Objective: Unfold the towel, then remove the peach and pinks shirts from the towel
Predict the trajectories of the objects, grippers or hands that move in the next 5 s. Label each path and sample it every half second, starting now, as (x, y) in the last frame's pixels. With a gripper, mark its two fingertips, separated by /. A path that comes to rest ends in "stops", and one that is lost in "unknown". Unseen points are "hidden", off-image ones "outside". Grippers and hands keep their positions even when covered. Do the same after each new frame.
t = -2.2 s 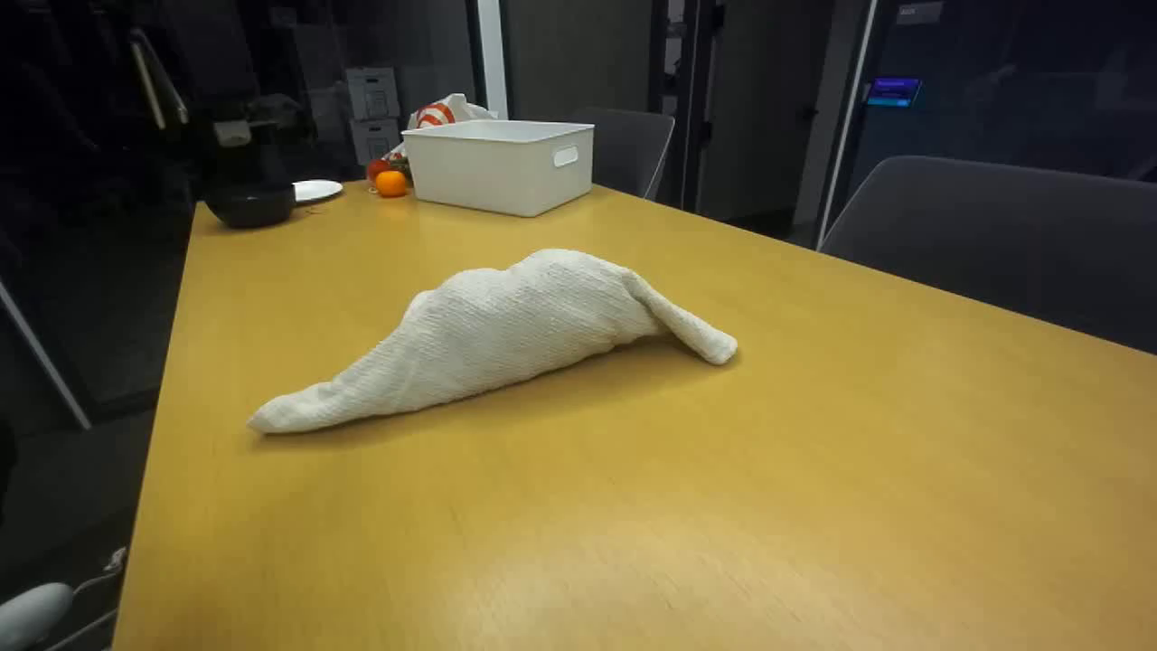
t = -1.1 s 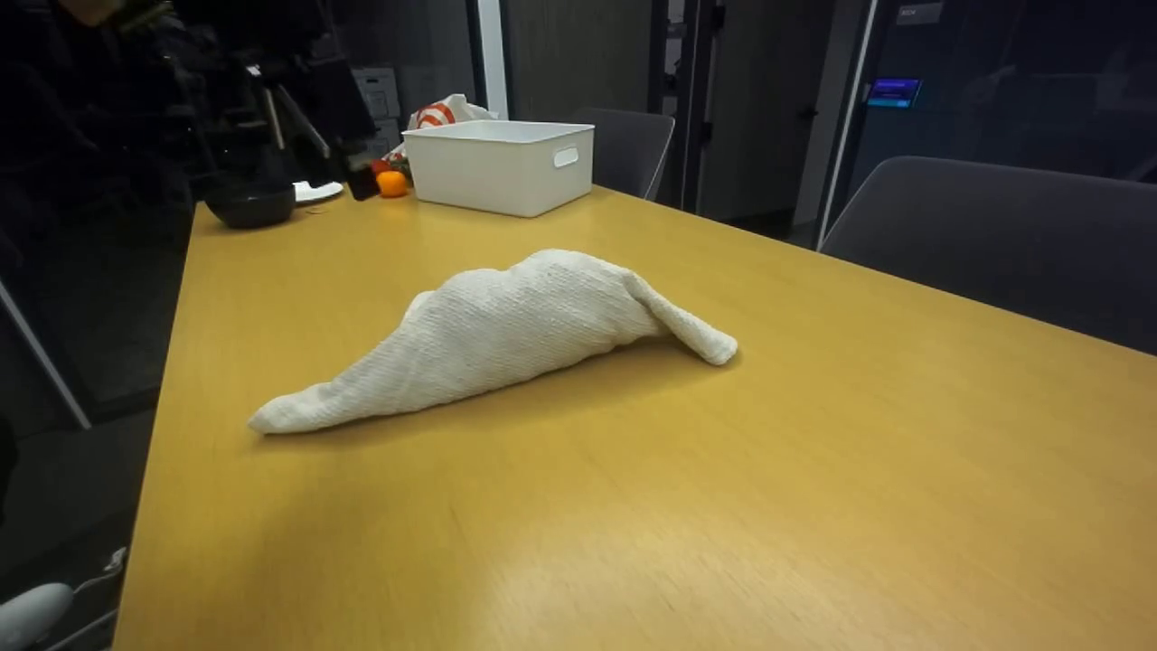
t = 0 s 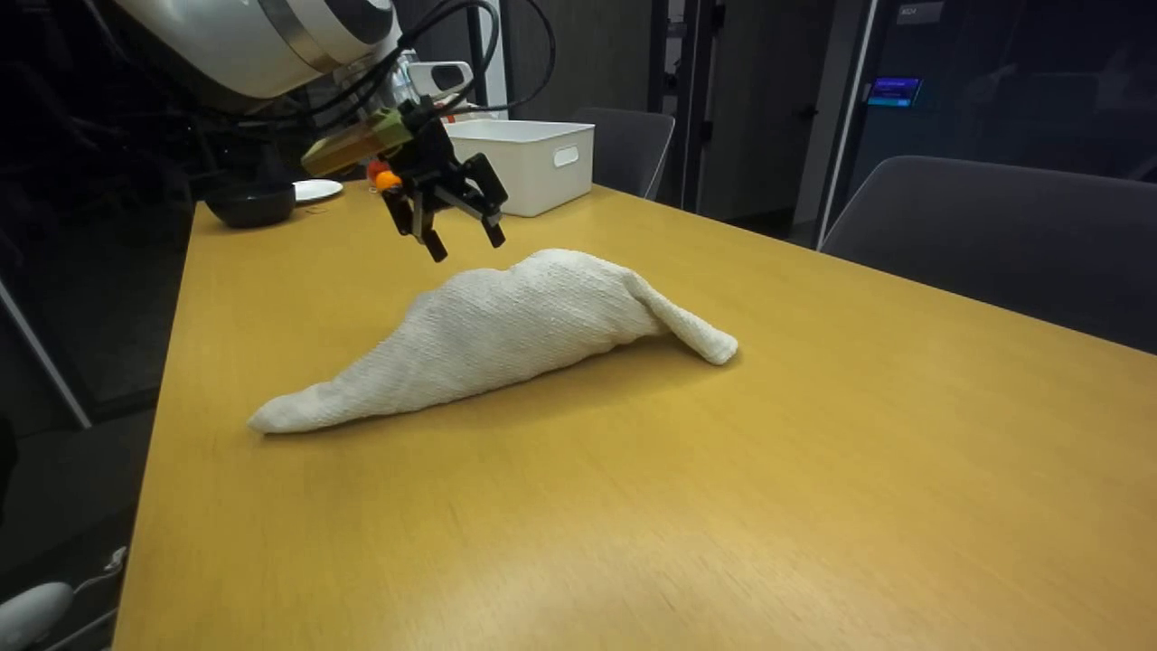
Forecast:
white towel: (501, 338) (501, 338) (501, 338) (502, 338) (505, 338) (510, 347) (513, 363) stops
gripper: (496, 244)/(442, 258) (547, 274)/(494, 285) (544, 291)/(509, 297) (528, 287)/(524, 288) (537, 254)/(530, 256) (557, 200)/(551, 204) (539, 227)/(532, 234) (481, 264)/(454, 273) (479, 252)/(451, 241) (512, 242)/(483, 245) (510, 261)/(485, 270)

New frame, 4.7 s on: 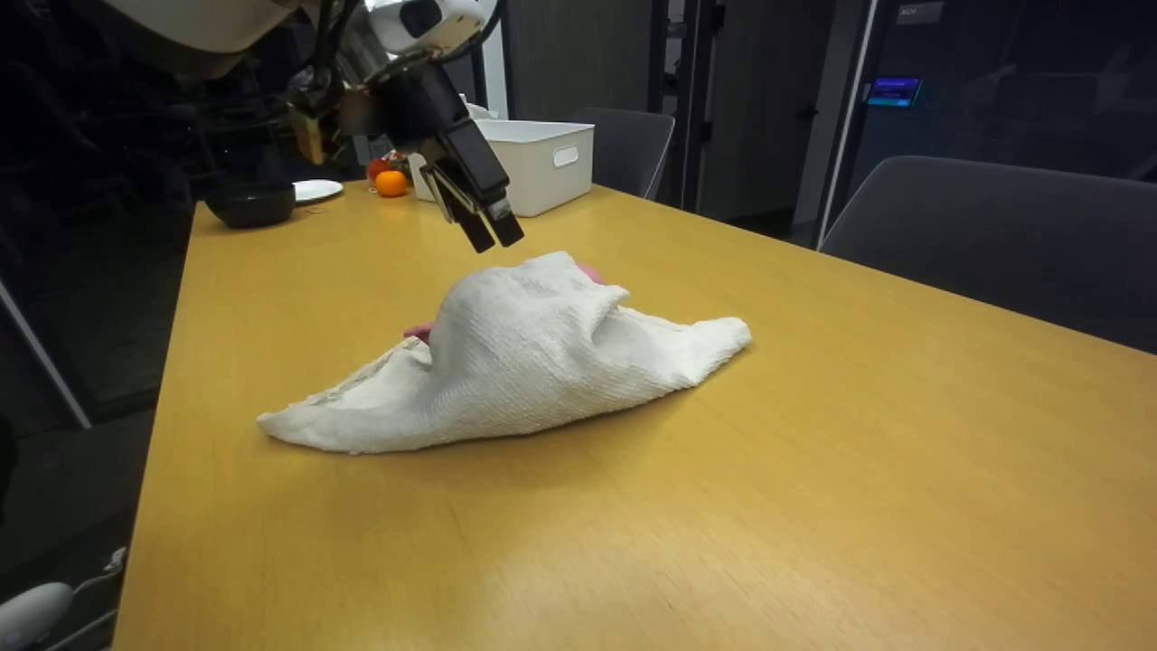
white towel: (513, 363) (513, 363) (517, 365) (518, 368) (519, 373) (515, 392) (508, 426) (501, 457) stops
pink shirt: (519, 311) (519, 311) (524, 313) (527, 314) (531, 317) (536, 329) (543, 348) (548, 369) stops
gripper: (514, 241)/(488, 248) (509, 279)/(486, 289) (536, 280)/(513, 300) (539, 303)/(530, 310) (538, 314)/(536, 316) (546, 337)/(544, 341) (569, 410)/(567, 413) (556, 500)/(557, 498) (588, 431)/(592, 421) (551, 294)/(559, 273) (549, 322)/(547, 299)

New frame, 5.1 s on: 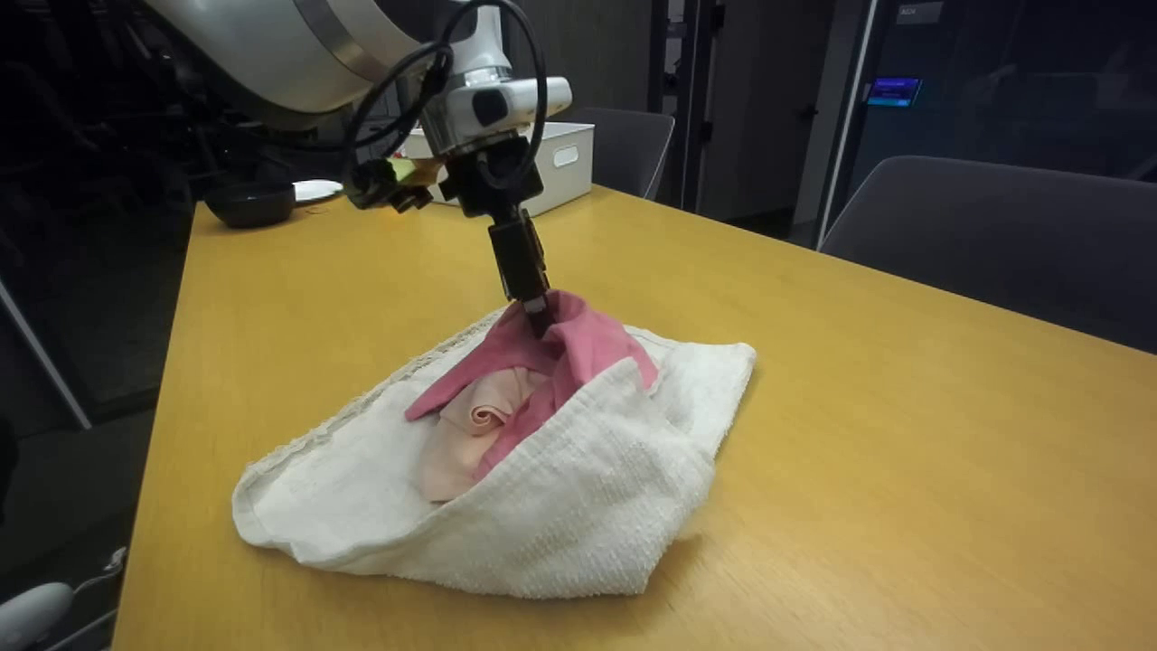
white towel: (503, 458) (503, 459) (504, 440) (505, 419) (506, 398) stops
pink shirt: (548, 369) (551, 376) (559, 327) (568, 275) (564, 188) (537, 135) (476, 149) (425, 231) stops
peach shirt: (504, 425) (506, 427) (514, 407) (523, 387) (537, 358) (541, 367) stops
gripper: (548, 334)/(546, 310) (558, 355)/(556, 340) (553, 356)/(553, 353) (563, 296)/(563, 294) (567, 131)/(565, 129) (525, 17)/(523, 15) (441, 65)/(439, 62) (379, 133)/(357, 109) (477, 142)/(453, 107) (521, 226)/(506, 192) (500, 315)/(501, 279)

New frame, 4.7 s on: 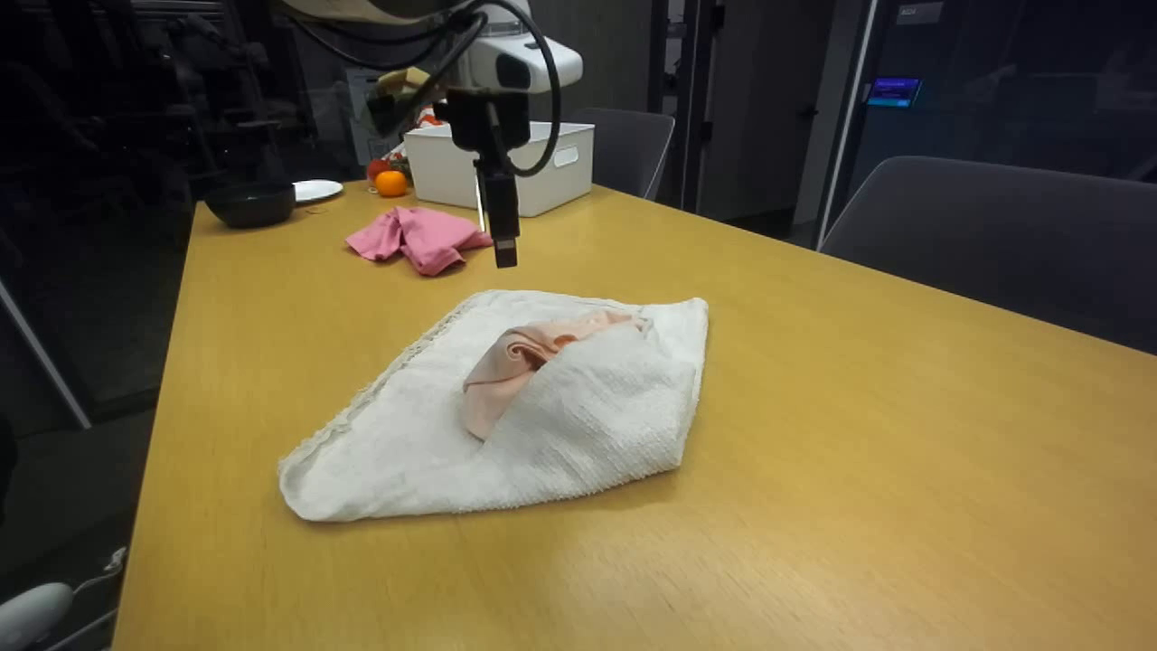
white towel: (506, 405) (506, 405) (505, 409) (509, 411) (537, 403) (545, 395) stops
peach shirt: (541, 367) (541, 367) (538, 372) (543, 371) (600, 298) (610, 185) (517, 159) (417, 139) (344, 186) (292, 247) (276, 290)
gripper: (508, 265)/(500, 231) (501, 357)/(506, 320) (494, 402)/(502, 372) (506, 388)/(509, 377) (576, 277)/(574, 271) (581, 94)/(577, 90) (497, 18)/(492, 9) (381, 41)/(375, 30) (296, 116)/(289, 104) (236, 193)/(227, 177) (275, 187)/(244, 135)

